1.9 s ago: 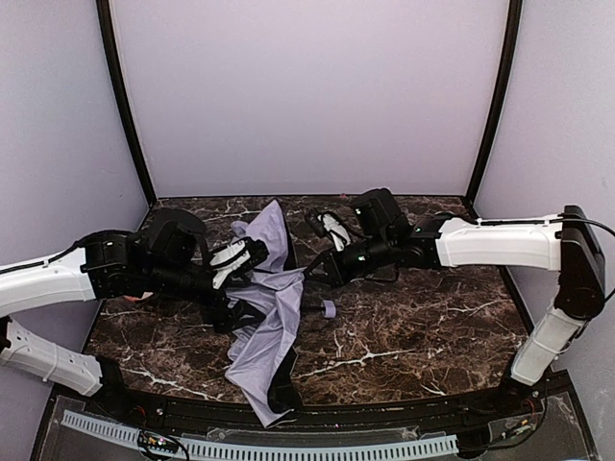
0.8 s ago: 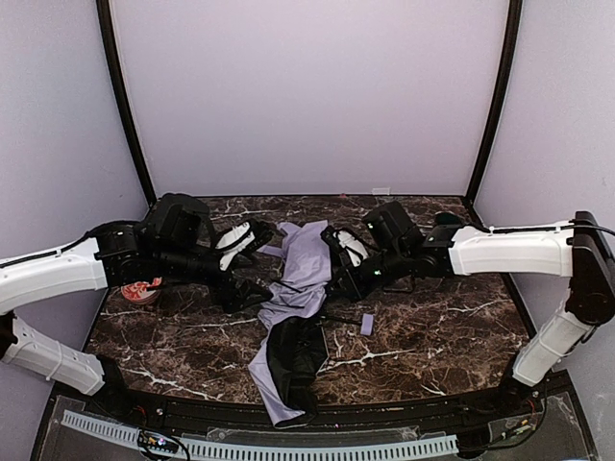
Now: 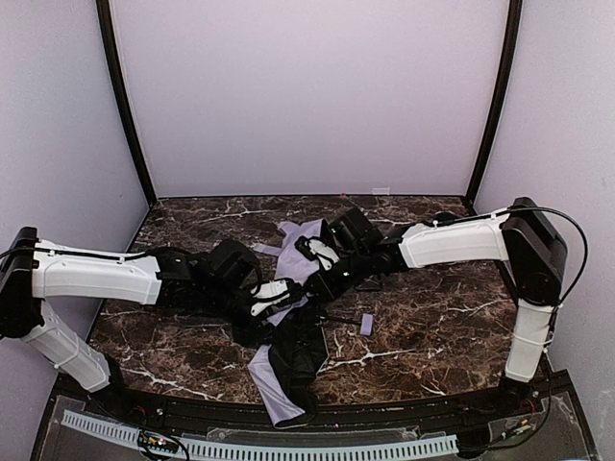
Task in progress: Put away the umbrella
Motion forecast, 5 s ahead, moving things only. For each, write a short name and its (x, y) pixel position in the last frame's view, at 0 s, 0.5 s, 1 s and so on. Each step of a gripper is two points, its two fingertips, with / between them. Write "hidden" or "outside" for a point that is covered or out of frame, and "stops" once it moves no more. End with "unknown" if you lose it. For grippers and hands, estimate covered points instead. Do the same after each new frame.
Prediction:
left gripper: (283, 322)/(277, 336) (303, 289)/(300, 295) (302, 271)/(300, 277) (299, 260)/(296, 266) (296, 258)/(293, 264) (296, 258)/(293, 264) (276, 253)/(284, 270) (266, 260)/(277, 282) (276, 288)/(278, 298) (279, 303)/(277, 309) (281, 303)/(279, 308)
right gripper: (306, 288)/(309, 295) (307, 283)/(312, 290) (311, 286)/(316, 294) (320, 284)/(327, 295) (328, 274)/(343, 286) (308, 291)/(325, 304) (308, 280)/(316, 289) (313, 266)/(317, 273) (320, 261)/(325, 269) (315, 253)/(320, 262) (292, 248)/(295, 254)

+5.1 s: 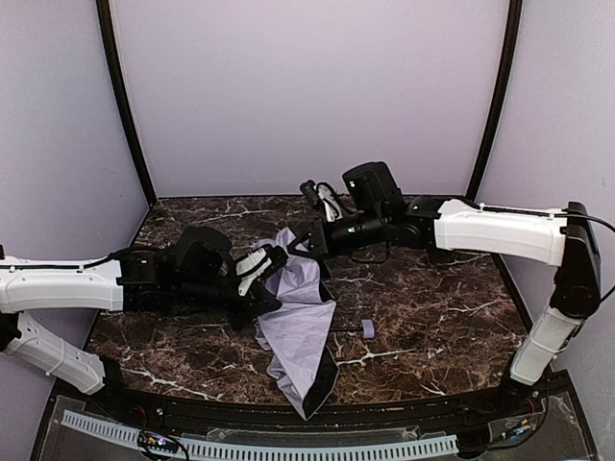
lavender and black folding umbrella: (300, 320) (297, 306) (296, 298) (298, 297) (300, 295) (304, 291) (308, 296) (307, 300) (302, 302) (295, 305) (291, 308)
left gripper: (282, 303)/(280, 307) (284, 272)/(281, 277) (287, 259)/(284, 264) (294, 260)/(291, 265) (296, 259)/(293, 264) (297, 259)/(294, 264) (283, 253)/(284, 292) (287, 271)/(287, 314) (302, 303)/(298, 325) (288, 278)/(286, 289) (286, 274)/(282, 279)
right gripper: (287, 247)/(290, 253) (313, 248)/(317, 255) (328, 270)/(332, 276) (348, 273)/(357, 278) (332, 308)/(339, 320) (325, 306)/(331, 316) (331, 305)/(336, 314) (332, 309)/(336, 318) (328, 318)/(332, 327) (320, 326)/(324, 335) (322, 322)/(326, 336)

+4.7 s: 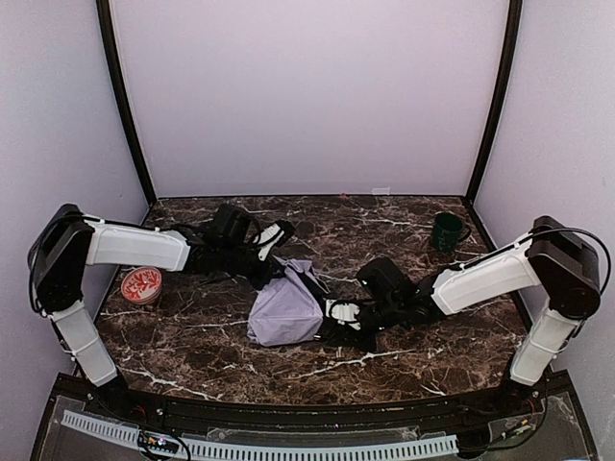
lavender and black folding umbrella: (291, 307) (291, 308) (290, 308) (290, 308) (290, 305) (291, 297) (293, 291) (293, 292) (288, 296) (286, 304) (285, 309)
left gripper: (285, 271)/(282, 277) (286, 276)/(282, 281) (286, 281)/(282, 286) (286, 284)/(283, 289) (287, 274)/(284, 279) (290, 261)/(286, 266) (292, 266)/(287, 272) (291, 266)/(286, 272) (287, 250)/(283, 256) (286, 262)/(282, 268) (286, 279)/(282, 284)
right gripper: (318, 329)/(322, 338) (326, 315)/(330, 333) (333, 300)/(338, 329) (321, 289)/(324, 320) (296, 296)/(299, 314) (306, 314)/(311, 320) (317, 306)/(321, 318) (324, 301)/(327, 317) (320, 323)/(325, 335) (316, 337)/(321, 349) (312, 339)/(317, 359)

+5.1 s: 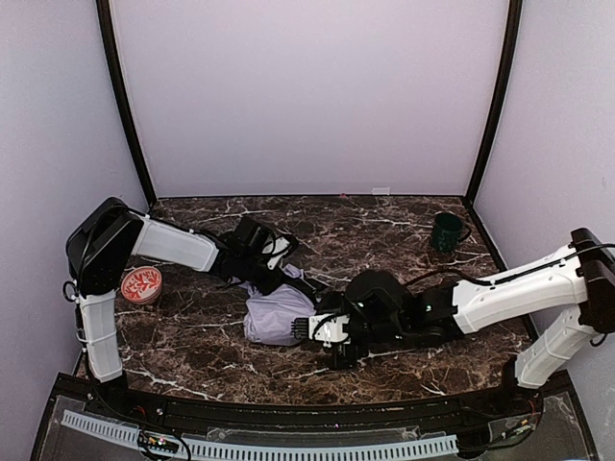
lavender and black folding umbrella: (285, 309) (285, 309) (286, 307) (296, 296) (315, 253) (324, 224) (327, 220) (329, 224) (324, 237) (319, 244) (334, 224)
left gripper: (286, 279)/(282, 284) (286, 279)/(281, 284) (281, 270)/(276, 276) (260, 238)/(266, 251) (262, 246)/(270, 278) (266, 256)/(270, 279) (292, 282)/(299, 301) (297, 291)/(297, 297) (290, 300)/(290, 305) (286, 306)/(285, 311) (304, 270)/(301, 278)
right gripper: (311, 334)/(315, 361) (277, 324)/(285, 349) (266, 320)/(275, 341) (289, 303)/(296, 316) (331, 247)/(333, 255) (328, 220)/(330, 227) (327, 217)/(329, 224) (332, 218)/(334, 225) (323, 229)/(326, 236) (317, 237)/(320, 244) (325, 228)/(328, 235)

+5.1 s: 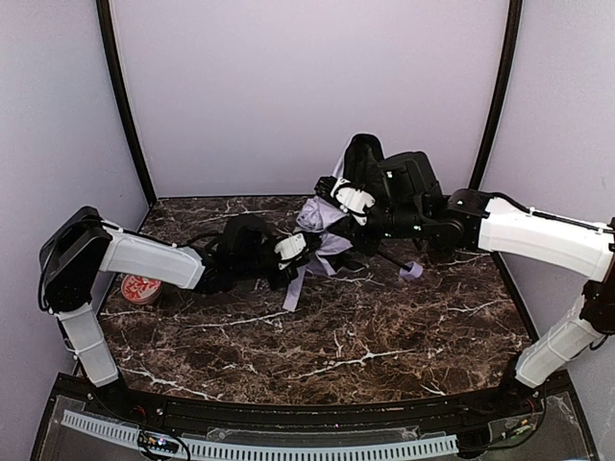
lavender and black folding umbrella: (338, 219) (346, 207) (341, 260) (341, 270) (338, 275) (335, 285) (331, 304) (325, 330) (322, 333) (311, 343) (309, 345)
left gripper: (309, 260)/(306, 269) (307, 245)/(305, 253) (309, 278)/(307, 287) (309, 286)/(307, 297) (308, 288)/(307, 299) (307, 289)/(305, 299) (300, 280)/(300, 294) (276, 235)/(291, 274) (278, 235)/(276, 247) (270, 283)/(277, 305) (284, 338)/(275, 360)
right gripper: (328, 226)/(331, 232) (330, 227)/(332, 234) (327, 281)/(330, 290) (330, 254)/(319, 285) (335, 244)/(334, 266) (339, 249)/(345, 262) (338, 274)/(344, 282) (325, 283)/(332, 289) (340, 237)/(359, 246) (353, 290)/(363, 297) (321, 281)/(330, 289)

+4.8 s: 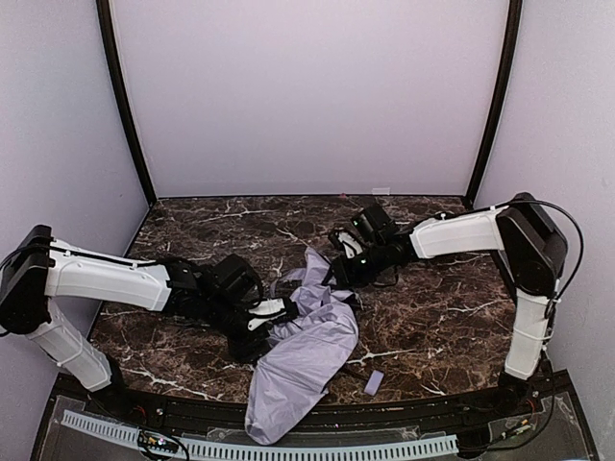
lavender and black folding umbrella: (307, 346) (313, 343) (319, 340) (315, 334) (312, 336) (310, 338) (307, 339) (307, 339) (307, 338) (307, 332) (306, 325)
left gripper: (280, 331)/(271, 353) (292, 351)/(283, 373) (305, 370)/(294, 393) (310, 336)/(300, 361) (306, 330)/(298, 350) (303, 327)/(296, 341) (299, 324)/(294, 334) (297, 324)/(292, 333) (294, 324)/(289, 331) (308, 304)/(305, 334) (313, 360)/(302, 381)
right gripper: (324, 279)/(332, 287) (316, 284)/(324, 291) (307, 288)/(315, 295) (300, 291)/(307, 298) (306, 291)/(313, 297) (313, 290)/(319, 297) (318, 292)/(324, 299) (317, 306)/(323, 313) (316, 319)/(323, 327) stops

